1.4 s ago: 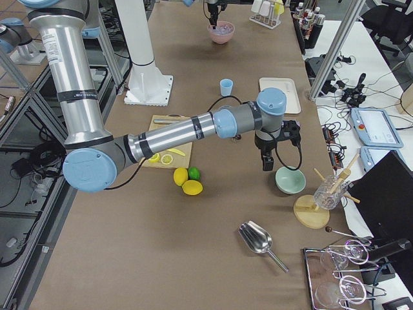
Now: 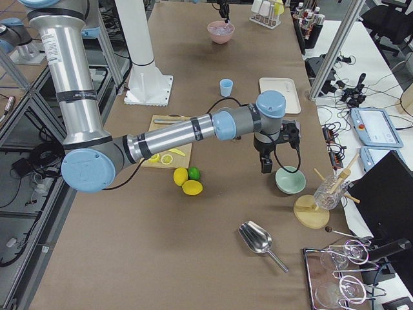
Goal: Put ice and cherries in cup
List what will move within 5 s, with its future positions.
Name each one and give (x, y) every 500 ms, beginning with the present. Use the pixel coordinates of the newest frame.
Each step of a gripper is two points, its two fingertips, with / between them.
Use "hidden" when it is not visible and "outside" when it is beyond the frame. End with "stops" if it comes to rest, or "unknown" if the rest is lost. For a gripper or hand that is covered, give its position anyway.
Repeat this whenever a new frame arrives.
clear ice cube: (227, 24) (231, 42) (235, 60) (235, 72) (231, 75) (228, 78) (227, 79) (226, 79) hidden hidden hidden
robot's left gripper: (227, 23)/(226, 25) (242, 34)/(241, 35) (238, 59)/(237, 60) (235, 74)/(234, 76) (230, 80)/(229, 82) (228, 78)/(227, 80) (227, 79)/(226, 81) (226, 79)/(225, 81) (227, 75)/(224, 81) (241, 61)/(239, 68) (250, 45)/(248, 52)
robot's right gripper: (260, 152)/(265, 172) (259, 154)/(263, 174) (259, 158)/(262, 178) (260, 158)/(263, 178) (261, 157)/(264, 176) (261, 156)/(265, 175) (262, 155)/(266, 175) (262, 155)/(266, 175) (262, 155)/(266, 175) (259, 136)/(264, 154) (249, 119)/(253, 135)

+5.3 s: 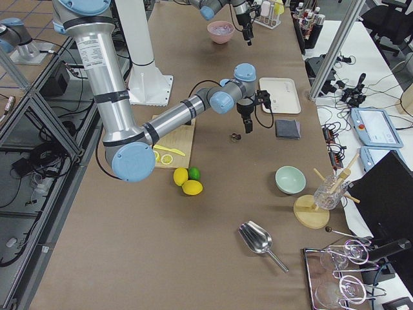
dark red cherries: (236, 137) (236, 137) (236, 137) (236, 137) (236, 136) (236, 135) (235, 125) (233, 108) (231, 91) (229, 84) (226, 82)
robot's right gripper: (242, 120)/(246, 133) (240, 129)/(244, 142) (240, 128)/(244, 141) (238, 129)/(240, 142) (237, 131)/(239, 140) (238, 135)/(239, 136) (241, 125)/(241, 127) (243, 103)/(244, 104) (238, 87)/(239, 89) (227, 79)/(228, 80) (224, 76)/(224, 77)

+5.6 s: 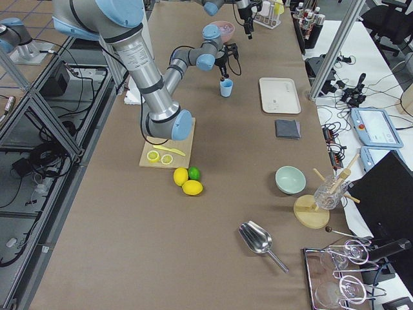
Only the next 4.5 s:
robot's left gripper: (252, 34)/(251, 41) (252, 34)/(251, 41) (252, 34)/(250, 41) (253, 33)/(252, 40) (259, 29)/(257, 37) (259, 18)/(258, 27) outside/(254, 1) outside outside outside
robot's right gripper: (226, 76)/(226, 77) (227, 77)/(227, 78) (229, 78)/(229, 80) (231, 70)/(232, 81) (240, 76)/(242, 87) (251, 101)/(255, 113) (248, 140)/(254, 156) (230, 184)/(234, 206) (218, 198)/(222, 222) (221, 197)/(224, 221)

